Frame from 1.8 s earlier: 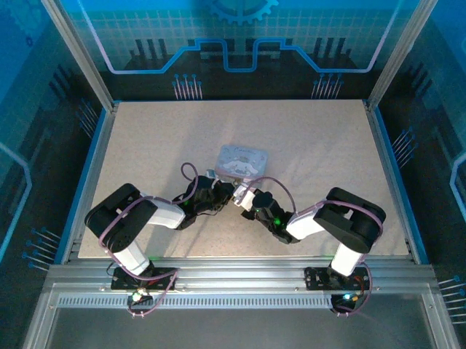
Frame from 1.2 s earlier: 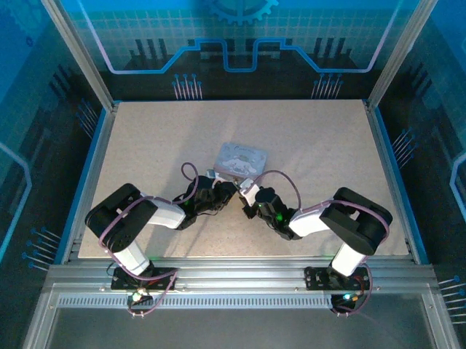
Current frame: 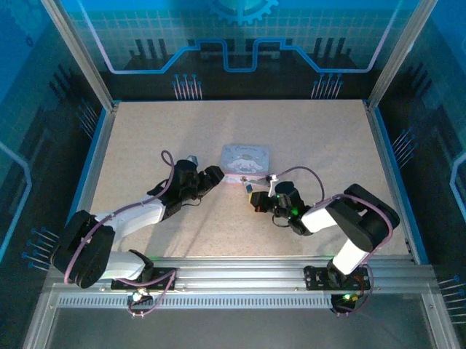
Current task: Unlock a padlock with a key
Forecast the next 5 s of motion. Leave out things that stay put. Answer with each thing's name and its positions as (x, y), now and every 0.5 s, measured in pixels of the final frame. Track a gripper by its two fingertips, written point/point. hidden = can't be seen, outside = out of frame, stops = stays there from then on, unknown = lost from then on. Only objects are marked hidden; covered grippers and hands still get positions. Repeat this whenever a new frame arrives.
robot's left gripper: (208, 179)/(220, 169) (205, 169)/(219, 159) (211, 163)/(227, 156) (214, 168)/(227, 162) (211, 176)/(223, 169) stops
robot's right gripper: (251, 193)/(251, 193) (251, 195)/(253, 196) (253, 192)/(258, 193) (253, 178)/(260, 180) (254, 173)/(261, 175) (250, 183)/(257, 184) (245, 180)/(250, 181) stops

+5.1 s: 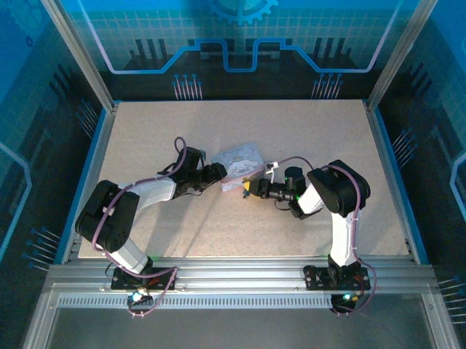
light blue and pink tin box: (239, 167) (239, 167) (237, 168) (235, 170) (234, 170) (231, 168) stops
small blue padlock: (246, 190) (246, 189) (248, 188) (249, 187) (252, 183) (260, 177) (269, 190) (279, 216) (276, 221) stops
small silver key: (245, 197) (245, 196) (245, 196) (246, 195) (249, 191) (256, 185) (269, 199) (279, 224) (275, 230) stops
robot's left gripper: (212, 177)/(223, 170) (212, 177)/(223, 170) (212, 179)/(223, 173) (213, 183)/(225, 177) (213, 184)/(225, 177) (208, 182)/(220, 174) (198, 175)/(213, 166) (184, 173)/(201, 163) (182, 173)/(199, 162) (181, 170)/(198, 159) (159, 159)/(179, 149)
robot's right gripper: (246, 183)/(248, 183) (246, 183)/(247, 183) (249, 182)/(249, 182) (253, 181)/(253, 181) (256, 177)/(256, 177) (264, 170)/(264, 170) (272, 182)/(273, 182) (280, 208)/(280, 208) (275, 214)/(276, 214) (273, 199)/(279, 199) (294, 167)/(309, 168)

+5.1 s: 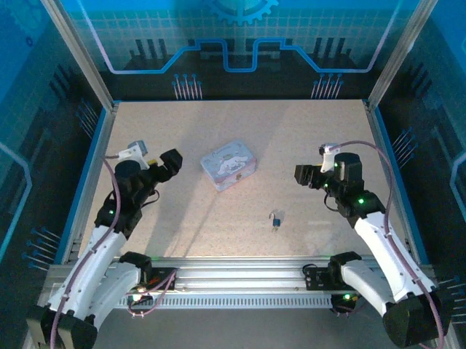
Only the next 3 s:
robot's left gripper: (150, 158)/(171, 148) (142, 166)/(166, 157) (145, 168)/(171, 163) (144, 167)/(170, 163) (145, 161)/(170, 159) stops
robot's right gripper: (300, 163)/(319, 165) (308, 170)/(334, 172) (304, 166)/(329, 167) (299, 166)/(323, 164) stops

